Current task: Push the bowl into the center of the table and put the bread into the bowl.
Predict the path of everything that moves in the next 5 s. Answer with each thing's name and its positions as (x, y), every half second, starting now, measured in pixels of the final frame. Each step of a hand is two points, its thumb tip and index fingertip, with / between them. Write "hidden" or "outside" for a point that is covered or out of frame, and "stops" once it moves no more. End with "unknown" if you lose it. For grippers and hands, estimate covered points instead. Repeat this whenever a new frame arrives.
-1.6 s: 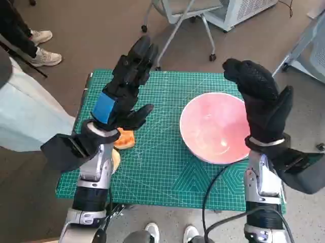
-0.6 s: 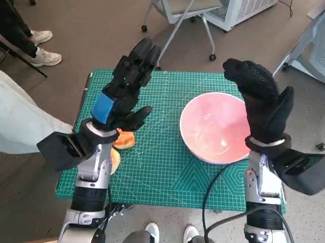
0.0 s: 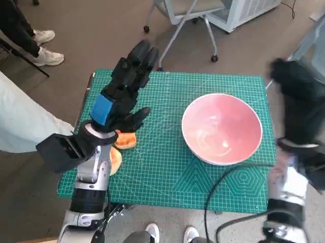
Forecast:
pink bowl: (219, 128) (219, 128) (219, 128) (217, 127) (210, 123) (193, 120) (185, 121) stops
hand on the left: (149, 110)/(156, 50) (147, 109)/(153, 51) (145, 109)/(151, 51) (140, 110)/(145, 53) (132, 113)/(134, 56) (126, 116)/(126, 58) (123, 115)/(122, 58) (125, 115)/(123, 59) (127, 113)/(126, 57) (130, 110)/(130, 52) (131, 110)/(132, 49)
hand on the right: (324, 87)/(273, 62) (322, 99)/(283, 81) (319, 111)/(292, 100) (296, 109)/(274, 100) (277, 99)/(254, 92) (263, 90)/(239, 84) (254, 84)/(231, 79) (270, 77)/(245, 67) (279, 77)/(244, 62) (277, 84)/(228, 66) (274, 89)/(214, 69)

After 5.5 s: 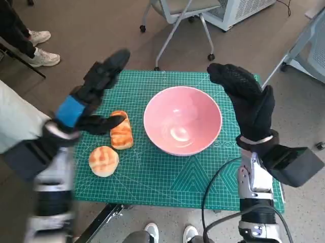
hand on the left: (123, 118)/(127, 52) (93, 116)/(113, 69) (89, 120)/(120, 90) (91, 121)/(125, 95) (97, 123)/(132, 101) (103, 129)/(138, 110) (107, 134)/(141, 117) (109, 137)/(142, 121) (111, 138)/(141, 124) (113, 138)/(139, 128) (111, 136)/(135, 130)
hand on the right: (269, 87)/(210, 67) (271, 86)/(213, 66) (273, 86)/(214, 66) (273, 85)/(216, 66) (275, 85)/(218, 66) (277, 86)/(220, 67) (278, 89)/(222, 69) (279, 91)/(223, 71) (281, 94)/(225, 73) (285, 96)/(228, 75) (286, 96)/(230, 75)

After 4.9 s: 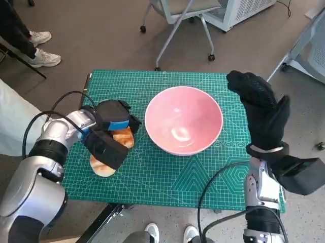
long bread roll: (122, 130) (118, 126) (118, 90) (139, 76) (178, 91) (193, 111) (187, 116) (179, 125) stops
hand on the left: (112, 137)/(136, 131) (107, 129)/(131, 124) (106, 98)/(134, 86) (125, 84)/(157, 71) (164, 96)/(198, 88) (179, 111)/(212, 107) (172, 111)/(211, 99) (163, 112)/(208, 90) (130, 120)/(172, 92) (96, 128)/(137, 95) (96, 145)/(134, 111)
hand on the right: (286, 97)/(230, 75) (286, 95)/(230, 73) (287, 96)/(230, 74) (288, 96)/(231, 74) (289, 97)/(231, 74) (292, 100)/(234, 76) (294, 101)/(236, 76) (291, 99)/(235, 76) (288, 98)/(232, 76) (286, 97)/(229, 75) (284, 96)/(226, 75)

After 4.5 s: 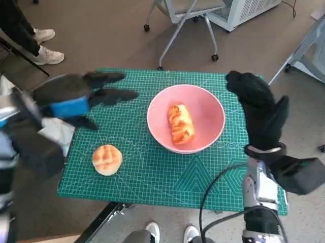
round bread bun: (106, 160) (106, 160) (106, 160) (106, 160) (105, 160) (104, 160) (107, 149) (130, 110) (173, 95) (198, 102) (195, 111)
hand on the left: (96, 128)/(137, 95) (96, 145)/(134, 111) (96, 161)/(132, 128) (97, 174)/(130, 142) (99, 179)/(129, 152) (99, 173)/(124, 158) (103, 161)/(125, 149) (124, 125)/(147, 112) (167, 109)/(193, 100) (191, 114)/(216, 109) (183, 116)/(215, 113)
hand on the right: (286, 97)/(229, 75) (284, 96)/(226, 75) (281, 95)/(224, 76) (280, 94)/(222, 76) (281, 93)/(222, 75) (283, 93)/(224, 75) (285, 93)/(226, 74) (287, 92)/(228, 73) (290, 92)/(230, 71) (296, 97)/(235, 75) (299, 99)/(238, 76)

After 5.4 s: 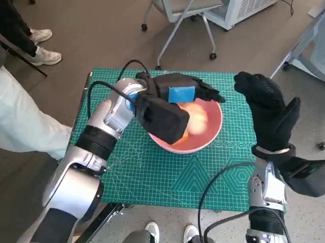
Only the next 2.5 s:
hand on the left: (180, 117)/(224, 101) (181, 117)/(220, 82) (169, 104)/(190, 46) (155, 100)/(157, 35) (147, 97)/(149, 33) (138, 95)/(140, 31)
hand on the right: (297, 99)/(237, 76) (297, 96)/(237, 74) (309, 84)/(241, 60) (317, 77)/(243, 50) (315, 75)/(243, 49) (313, 73)/(243, 47)

